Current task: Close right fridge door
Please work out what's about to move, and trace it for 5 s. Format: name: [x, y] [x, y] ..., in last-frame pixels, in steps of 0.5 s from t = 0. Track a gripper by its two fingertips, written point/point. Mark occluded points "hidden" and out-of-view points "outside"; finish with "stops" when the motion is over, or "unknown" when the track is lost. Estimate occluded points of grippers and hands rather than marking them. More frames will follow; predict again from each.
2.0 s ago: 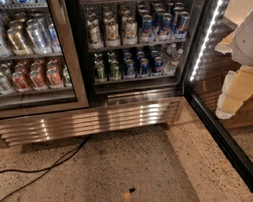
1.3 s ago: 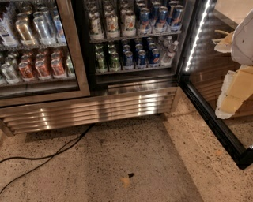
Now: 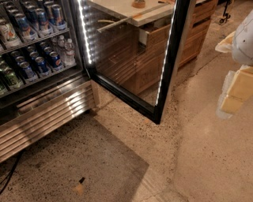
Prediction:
steel-framed glass fridge door: [136, 49] [130, 51] [98, 53] [96, 59] [94, 65] [96, 70] [108, 72] [117, 73] stops
robot gripper: [223, 116]/[217, 48] [223, 116]/[217, 48] [224, 117]/[218, 49] [222, 116]/[216, 48] [222, 116]/[216, 48] [221, 114]/[215, 48] [217, 107]/[212, 47] [212, 100]/[209, 45] [205, 92]/[204, 41] [199, 83]/[201, 37] [195, 77]/[200, 33]

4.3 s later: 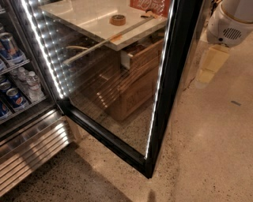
steel-framed glass fridge door: [117, 73] [117, 73] [117, 73] [117, 73] [135, 77] [164, 82] [194, 85] [167, 76] [152, 72] [149, 71] [156, 69]
robot gripper: [200, 86]/[201, 39] [196, 78]/[201, 34] [194, 74]/[200, 32] [194, 68]/[199, 36] [194, 62]/[199, 39] [194, 59]/[200, 42] [194, 58]/[201, 42] [198, 59]/[203, 43] [198, 61]/[204, 44] [198, 62]/[204, 45] [199, 63]/[205, 46]

